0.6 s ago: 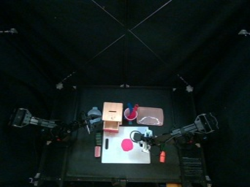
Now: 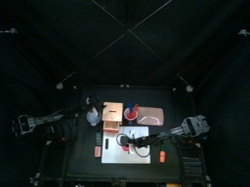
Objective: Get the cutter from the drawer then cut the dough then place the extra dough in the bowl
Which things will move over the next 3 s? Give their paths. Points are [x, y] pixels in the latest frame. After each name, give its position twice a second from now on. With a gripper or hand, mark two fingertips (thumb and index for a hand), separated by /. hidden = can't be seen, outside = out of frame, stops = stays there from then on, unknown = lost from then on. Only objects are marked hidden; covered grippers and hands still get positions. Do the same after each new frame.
human hand: outside [82, 185]/[85, 179] [84, 182]/[89, 177] [86, 179]/[92, 175] stops
robot's left gripper: [105, 99]/[108, 106] [113, 97]/[114, 101] [114, 96]/[115, 100] [117, 99]/[117, 103] stops
robot's right gripper: [122, 145]/[122, 142] [114, 146]/[114, 145] [110, 145]/[110, 145] [109, 142]/[109, 141] [109, 137]/[109, 136] [109, 133]/[109, 133] [110, 130]/[110, 129]

